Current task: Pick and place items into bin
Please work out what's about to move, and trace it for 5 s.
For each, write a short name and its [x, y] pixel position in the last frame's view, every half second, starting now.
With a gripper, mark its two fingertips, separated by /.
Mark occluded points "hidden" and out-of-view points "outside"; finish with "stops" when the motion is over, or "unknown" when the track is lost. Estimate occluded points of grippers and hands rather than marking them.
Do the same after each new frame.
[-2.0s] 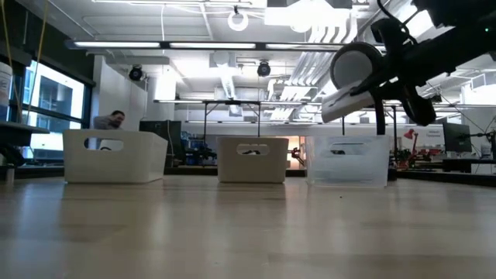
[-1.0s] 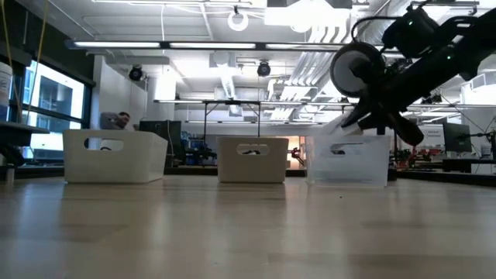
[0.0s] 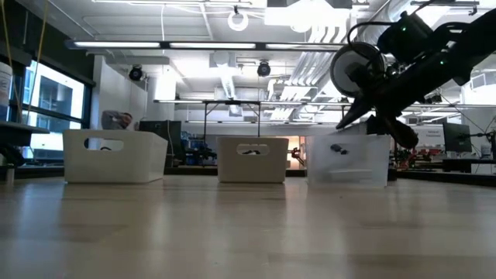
white rectangular box: [345, 153] [348, 169] [349, 175] stops
robot's left gripper: outside outside outside outside outside outside outside outside [154, 7]/[154, 7] [144, 2]/[144, 2] outside
robot's right gripper: [336, 129]/[342, 136] [336, 111]/[342, 119] [342, 64]/[344, 75] [365, 13]/[362, 27] outside/[369, 12] outside [377, 6]/[374, 18] [380, 0]/[375, 11] [381, 0]/[376, 11] outside/[379, 3] outside

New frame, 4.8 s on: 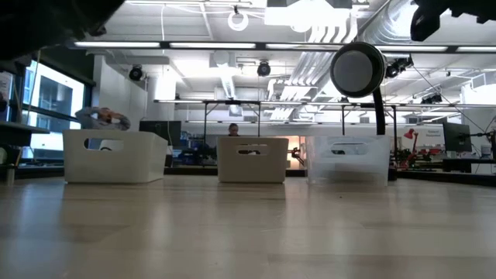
robot's left gripper: outside outside outside outside outside outside [104, 20]/[104, 20] [106, 36]/[106, 36] stops
robot's right gripper: outside outside [409, 6]/[399, 17] [400, 21]/[392, 32] [401, 20]/[392, 32] [396, 26]/[389, 37] [397, 32]/[390, 43] [397, 34]/[389, 45] [394, 50]/[388, 59] [397, 61]/[390, 70] [397, 63]/[390, 72]

